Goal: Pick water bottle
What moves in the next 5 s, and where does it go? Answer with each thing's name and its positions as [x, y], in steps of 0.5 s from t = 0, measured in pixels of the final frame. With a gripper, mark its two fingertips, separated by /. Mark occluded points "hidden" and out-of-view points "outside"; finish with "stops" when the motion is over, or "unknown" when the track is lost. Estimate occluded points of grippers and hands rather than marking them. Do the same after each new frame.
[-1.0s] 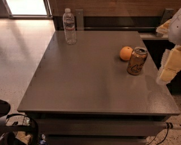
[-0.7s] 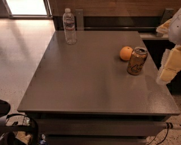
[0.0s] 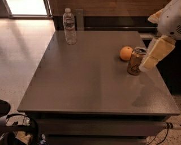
robot gripper: [143, 69]/[149, 19] [122, 60]/[133, 16] [109, 51]/[122, 11] [106, 50]/[119, 11] [100, 45]/[114, 10] [89, 42]/[107, 12] [85, 38]/[105, 14] [83, 35]/[103, 14] [80, 35]/[100, 14] [77, 35]/[96, 14] [73, 34]/[92, 15]

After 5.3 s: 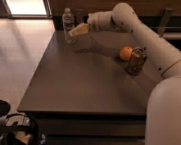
clear plastic water bottle: [70, 27] [70, 27] [70, 27] [70, 27] [70, 27] [68, 28] [67, 28] [66, 28] [65, 25] [65, 17] [66, 11]
robot gripper: [71, 34]/[89, 15] [70, 33]/[88, 15] [68, 33]/[86, 15] [65, 33]/[82, 15] [61, 32]/[77, 15] [62, 29]/[69, 19] [62, 27]/[66, 21] [62, 27]/[66, 21] [60, 25]/[64, 18] [60, 16]/[64, 9] [61, 10]/[66, 3]

